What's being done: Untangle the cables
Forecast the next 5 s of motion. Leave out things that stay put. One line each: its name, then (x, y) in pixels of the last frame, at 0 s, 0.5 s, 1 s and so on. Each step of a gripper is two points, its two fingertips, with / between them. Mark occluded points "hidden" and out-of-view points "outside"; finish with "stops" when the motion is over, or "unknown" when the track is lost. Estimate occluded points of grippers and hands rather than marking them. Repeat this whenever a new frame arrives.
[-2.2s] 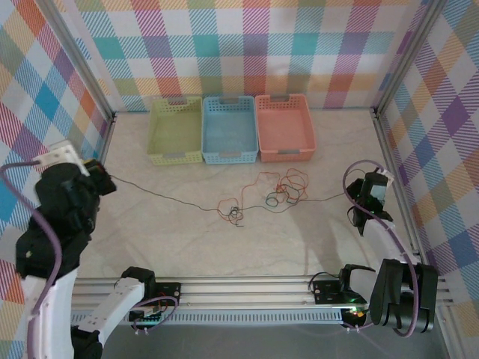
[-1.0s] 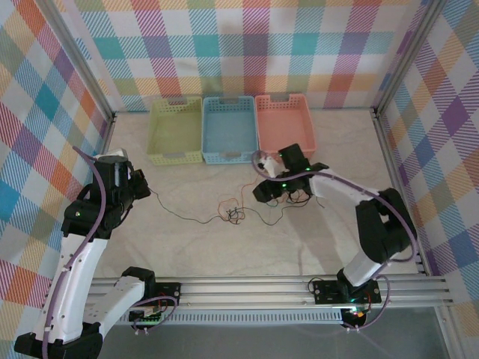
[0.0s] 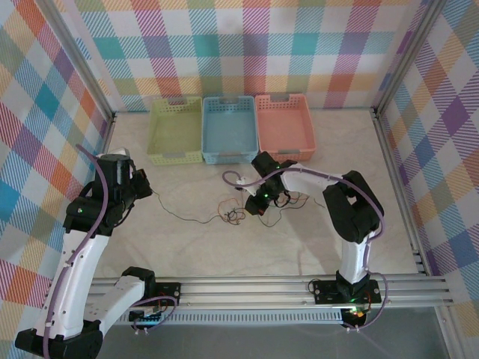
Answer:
black cable: (205, 215) (201, 209) (199, 206) (201, 198) (201, 198) (203, 196) (208, 193) (213, 190) (216, 186) (199, 188) (172, 198)
black cable: (271, 210) (262, 205) (251, 200) (248, 195) (249, 196) (252, 196) (258, 194) (265, 193) (280, 188) (304, 183) (317, 185)
robot's left gripper: (139, 179)/(139, 179) (144, 178)/(163, 172) (204, 196)/(216, 195) (217, 198)/(234, 207) (221, 184)/(235, 197) (230, 180)/(236, 186) (229, 186)/(230, 186) (217, 186)/(217, 186) (203, 187)/(203, 187) (180, 184)/(180, 184) (160, 183)/(161, 183)
robot's right gripper: (248, 211)/(248, 211) (242, 191)/(242, 190) (241, 181)/(241, 180) (245, 173)/(246, 173) (246, 175)/(246, 174) (246, 176)/(246, 175) (251, 174)/(251, 174) (262, 173)/(262, 172) (303, 158)/(304, 158) (326, 157)/(327, 157) (337, 161)/(337, 162)

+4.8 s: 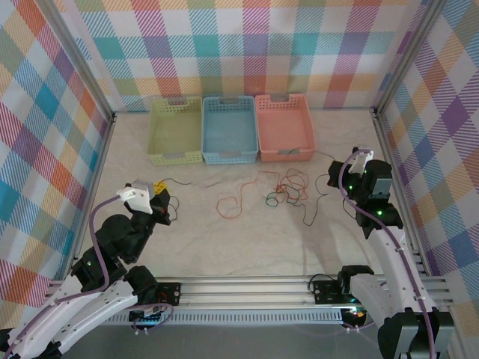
black cable: (175, 194) (167, 204) (188, 157) (210, 101) (221, 85) (229, 113) (240, 136) stops
black cable: (317, 184) (317, 185) (315, 188) (314, 191) (314, 191) (314, 191) (314, 190) (314, 187) (313, 169) (293, 131) (252, 101)
robot's left gripper: (165, 182)/(166, 182) (158, 180)/(159, 180) (172, 119)/(172, 119) (197, 52)/(197, 52) (212, 36)/(212, 36) (223, 73)/(223, 73) (220, 101)/(232, 101) (200, 121)/(212, 120) (181, 186)/(193, 186) (168, 198)/(182, 200) (167, 204)/(181, 206)
robot's right gripper: (333, 162)/(334, 162) (334, 164)/(335, 164) (329, 171)/(330, 171) (330, 174)/(331, 174) (330, 175)/(331, 175) (330, 175)/(331, 176) (331, 175)/(331, 176) (331, 175)/(331, 175) (331, 138)/(331, 138) (308, 80)/(309, 80) (260, 60)/(261, 60)

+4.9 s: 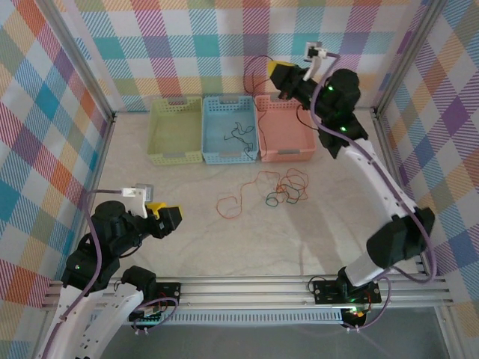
black cable: (256, 104) (236, 91) (231, 110) (225, 129) stops
orange cable: (251, 192) (251, 192) (251, 192) (251, 192) (251, 192) (251, 192) (251, 192) (251, 192) (251, 192) (251, 189) (243, 183)
robot's left gripper: (167, 204)/(182, 207) (166, 204)/(181, 207) (167, 204)/(181, 207) (168, 205)/(183, 207) (174, 203)/(188, 203) (199, 217)/(212, 213) (214, 207)/(225, 205) (211, 214)/(222, 213) (215, 214)/(221, 213) (216, 213)/(217, 213) (202, 168)/(203, 168)
robot's right gripper: (269, 64)/(269, 64) (243, 51)/(243, 51) (231, 96)/(233, 97) (231, 109)/(240, 109) (267, 138)/(277, 133) (280, 179)/(289, 176) (280, 176)/(290, 173) (280, 177)/(290, 174) (281, 178)/(291, 175) (281, 178)/(291, 175) (275, 177)/(286, 171)

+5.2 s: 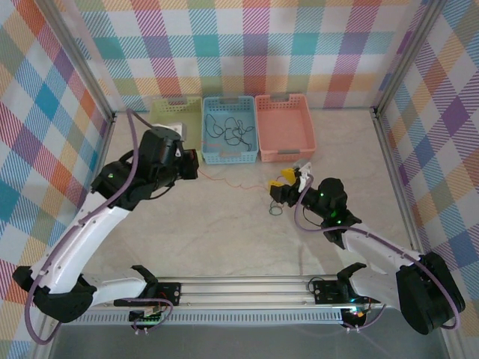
orange cable: (238, 179) (222, 169) (214, 168) (211, 167) (205, 167) (205, 168) (195, 163) (168, 151) (109, 156) (49, 213) (81, 181)
orange cable: (293, 187) (286, 192) (276, 196) (272, 197) (267, 198) (266, 198) (267, 197) (269, 193) (272, 194) stops
green cable: (281, 203) (267, 212) (245, 219) (237, 222) (222, 218) (220, 217) (225, 208) (236, 186) (248, 182) (257, 174) (255, 174)
robot's left gripper: (195, 158)/(195, 158) (181, 132)/(181, 132) (183, 121)/(183, 121) (181, 116)/(182, 116) (179, 114)/(180, 114) (182, 113)/(182, 113) (180, 112)/(181, 112) (86, 102)/(87, 102) outside outside (28, 103)/(28, 103)
robot's right gripper: (269, 181)/(280, 172) (252, 195)/(261, 182) (245, 198)/(251, 187) (239, 212)/(242, 200) (236, 220)/(238, 210) (232, 229)/(233, 216) (229, 222)/(229, 221) (247, 201)/(247, 200) (260, 194)/(260, 193) (266, 190)/(266, 190) (263, 191)/(264, 191)

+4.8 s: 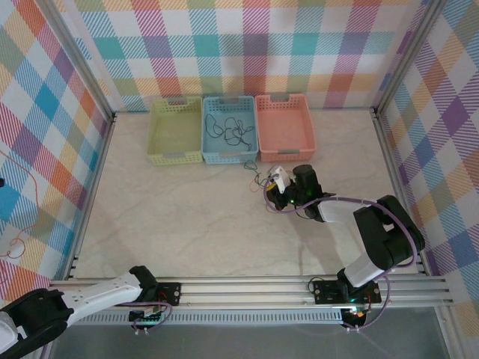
orange cable: (21, 208) (172, 141) (169, 134) (167, 128) (182, 160) (203, 197) (211, 207) (213, 209) (215, 211) (211, 207) (196, 172)
robot's left gripper: outside (123, 75)/(124, 75) (134, 38)/(134, 37) (137, 66)/(137, 65) (169, 119)/(169, 119) (184, 184)/(184, 184) (192, 197)/(193, 197) (192, 206)/(203, 203) (195, 212)/(207, 210) (200, 209)/(201, 209) (185, 167)/(185, 167)

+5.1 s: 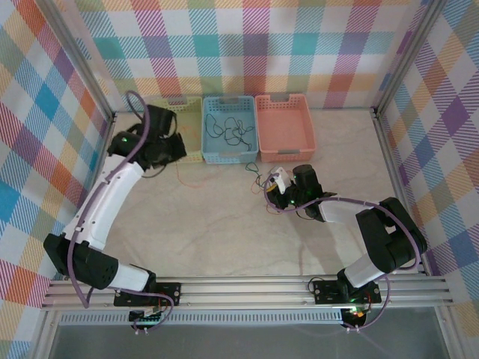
orange cable: (192, 161) (183, 136) (177, 128) (177, 138) stops
green cable: (257, 174) (257, 174) (257, 174) (256, 174) (252, 177) (244, 185) (239, 194) (234, 201) (235, 200) (236, 195) (240, 187)
robot's left gripper: (175, 152)/(176, 152) (160, 113)/(160, 112) (164, 115)/(164, 115) (164, 133)/(175, 128) (171, 133)/(184, 126) (215, 191)/(227, 187) (215, 187)/(228, 183) (213, 192)/(226, 189) (205, 194)/(218, 190) (201, 190)/(212, 186) (196, 189)/(208, 186)
robot's right gripper: (266, 193)/(266, 192) (266, 193)/(266, 192) (266, 193)/(266, 193) (266, 192)/(266, 192) (264, 193)/(264, 193) (252, 202)/(252, 201) (249, 206)/(249, 205) (247, 210)/(247, 209) (247, 206)/(247, 206) (248, 209)/(248, 209) (252, 202)/(252, 201)

